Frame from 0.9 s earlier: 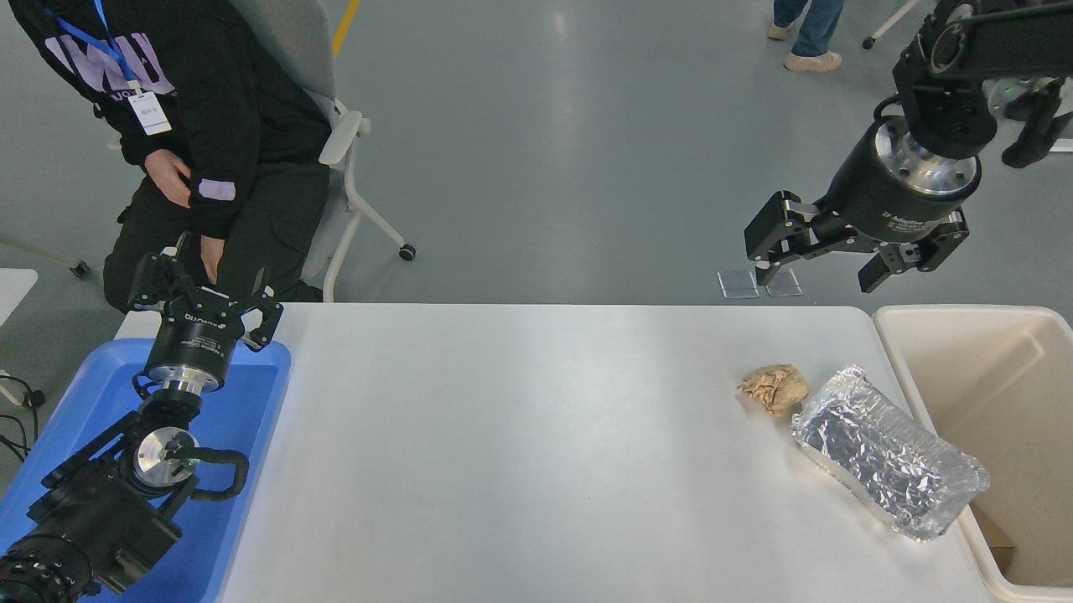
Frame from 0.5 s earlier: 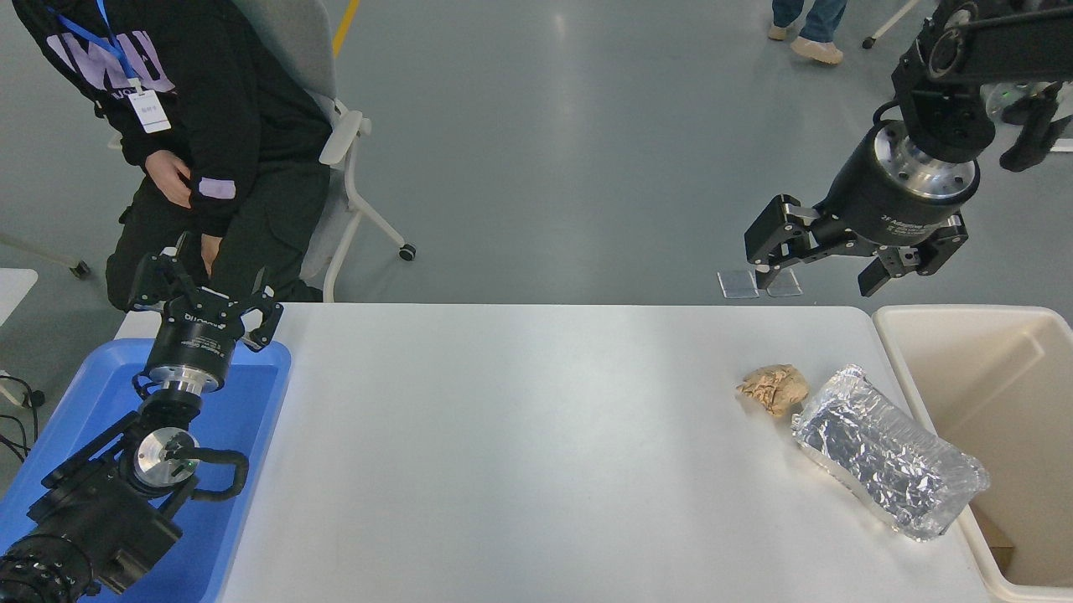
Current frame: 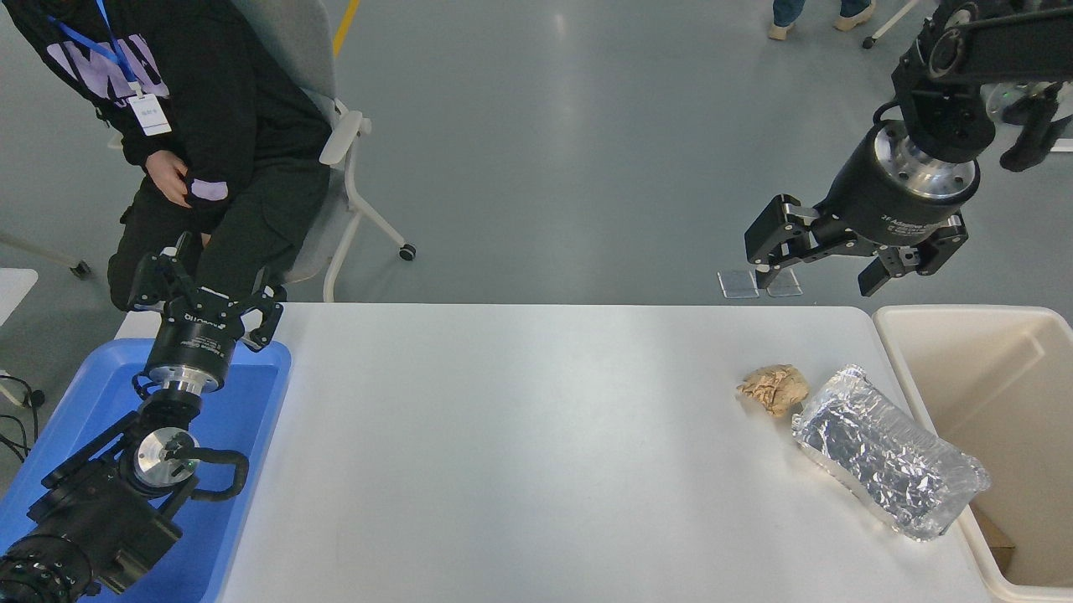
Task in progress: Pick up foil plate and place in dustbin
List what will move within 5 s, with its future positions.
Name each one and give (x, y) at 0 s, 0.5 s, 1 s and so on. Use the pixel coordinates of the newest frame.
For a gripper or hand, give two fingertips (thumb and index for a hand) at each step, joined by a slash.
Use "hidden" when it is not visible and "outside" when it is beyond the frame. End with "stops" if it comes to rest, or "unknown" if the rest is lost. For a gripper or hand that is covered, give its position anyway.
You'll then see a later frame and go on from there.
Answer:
human hand on the left: (186, 173)/(188, 201) (204, 174)/(203, 199) (216, 179)/(220, 198) (213, 179)/(218, 198) (213, 179)/(218, 198) (214, 178)/(219, 197) (213, 177)/(219, 196) (211, 177)/(217, 196) (211, 178)/(216, 197) (206, 180)/(209, 199) (190, 197)/(195, 216)
human hand on the right: (199, 245)/(205, 260) (191, 247)/(193, 267) (104, 166)/(87, 190) (37, 0)/(17, 0) (49, 0)/(30, 0) (48, 0)/(30, 0) (45, 6)/(37, 0) (116, 118)/(126, 120) (214, 263)/(230, 284) (200, 272)/(213, 291) (192, 280)/(205, 297)
robot's right gripper: (769, 278)/(864, 285) (770, 280)/(865, 288) (764, 296)/(857, 307) (880, 348)/(975, 376) (949, 405)/(1035, 447) (945, 456)/(1024, 498) (941, 477)/(1011, 520) (943, 497)/(981, 524) (942, 514)/(951, 522) (941, 518)/(941, 518) (953, 503)/(953, 503)

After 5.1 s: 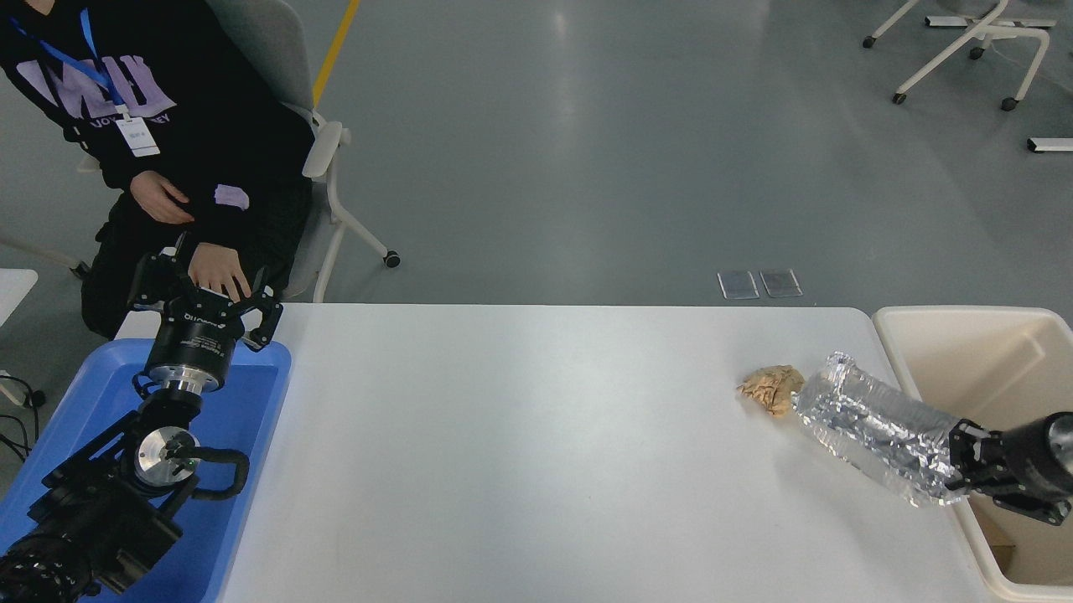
crumpled foil tray: (885, 430) (887, 336) (895, 244) (928, 214) (994, 243) (1052, 329) (1071, 395) (1063, 434) hidden hidden hidden
human hand on the left: (188, 199)/(193, 219) (166, 229)/(173, 246) (157, 244)/(156, 261) (161, 246)/(158, 265) (164, 245)/(159, 263) (169, 241)/(167, 258) stops
human hand on the right: (191, 281)/(205, 298) (183, 280)/(196, 300) (183, 269)/(198, 292) (192, 273)/(217, 289) (188, 278)/(220, 298) (190, 278)/(230, 299) stops
robot's right gripper: (956, 492)/(956, 492) (967, 388)/(967, 388) (995, 280)/(995, 280) (1028, 237)/(1028, 237) outside outside outside outside outside (1070, 367)/outside (916, 343)/(985, 393)

